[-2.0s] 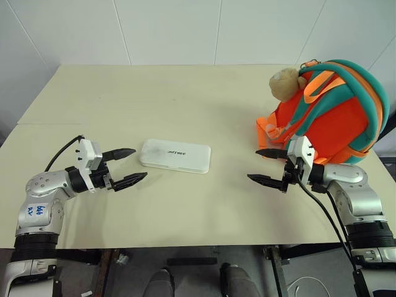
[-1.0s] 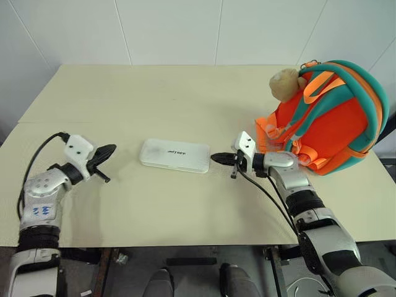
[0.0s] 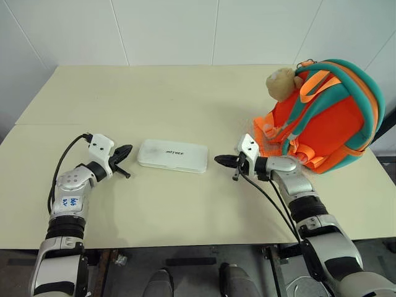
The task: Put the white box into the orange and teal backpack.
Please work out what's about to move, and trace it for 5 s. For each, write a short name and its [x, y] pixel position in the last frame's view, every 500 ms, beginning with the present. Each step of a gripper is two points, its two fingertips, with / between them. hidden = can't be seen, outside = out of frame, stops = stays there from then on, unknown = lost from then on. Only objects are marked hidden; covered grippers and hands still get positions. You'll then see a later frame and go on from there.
white plastic box: [174, 156] [177, 156] [191, 170] [194, 175] [196, 177] [196, 177] [196, 177] [187, 176] [191, 180] [186, 158] [174, 167]
left gripper: [132, 145]/[132, 147] [144, 150]/[145, 152] [154, 170]/[155, 172] [157, 174]/[158, 176] [138, 173]/[152, 188] [160, 175]/[163, 173] [165, 178]/[168, 176] [172, 177]/[177, 175] [176, 184]/[180, 182] [171, 166]/[175, 165] [161, 176]/[164, 174]
right gripper: [214, 158]/[214, 160] [212, 161]/[212, 163] [228, 169]/[228, 171] [232, 176]/[232, 178] [249, 156]/[242, 178] [243, 177]/[239, 197] [231, 175]/[226, 196] [223, 171]/[218, 194] [232, 175]/[227, 198] [265, 163]/[251, 182] [308, 139]/[284, 152]

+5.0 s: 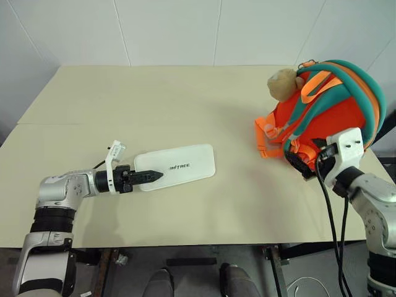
white plastic box: [174, 167] [174, 166] [168, 168] [149, 155] [126, 153] [148, 123] [161, 128] [184, 129] hidden hidden hidden
orange and teal backpack: [329, 117] [327, 115] [318, 112] [273, 114] [248, 135] [249, 141] stops
beige plush zipper charm: [285, 85] [284, 84] [281, 78] [215, 106] [200, 142] [200, 147] [197, 150] [194, 148] [193, 146] [190, 147] [188, 145]
left gripper: [161, 176]/[164, 174] [160, 177]/[163, 175] [155, 179]/[157, 177] [139, 168]/[141, 166] [118, 169]/[120, 166] [136, 145]/[139, 144] [146, 140]/[148, 147] [171, 131]/[173, 142] [202, 120]/[204, 131] [200, 120]/[202, 140] [167, 140]/[168, 165]
right gripper: [308, 139]/[284, 152] [293, 116]/[272, 118] [282, 106]/[270, 106] [221, 137]/[218, 139] [239, 165]/[237, 169] [238, 179]/[236, 183] [235, 180]/[233, 184] [231, 179]/[229, 183] [226, 179]/[225, 183] stops

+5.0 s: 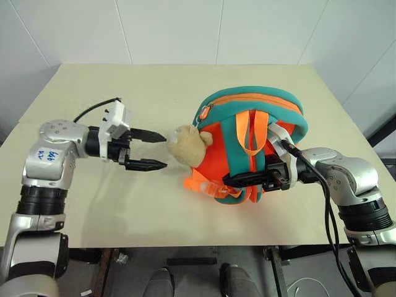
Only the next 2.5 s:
beige plush zipper charm: [188, 145] [188, 140] [184, 136] [181, 146] [178, 156] [176, 155]
left gripper: [167, 140]/[168, 165] [182, 131]/[187, 154] [176, 133]/[183, 148] [166, 146]/[173, 166] [156, 159]/[162, 183] [147, 166]/[155, 191]
right gripper: [224, 178]/[223, 181] [223, 178]/[221, 182] [228, 176]/[224, 182] [240, 167]/[233, 181] [252, 158]/[242, 180] [264, 155]/[252, 181]

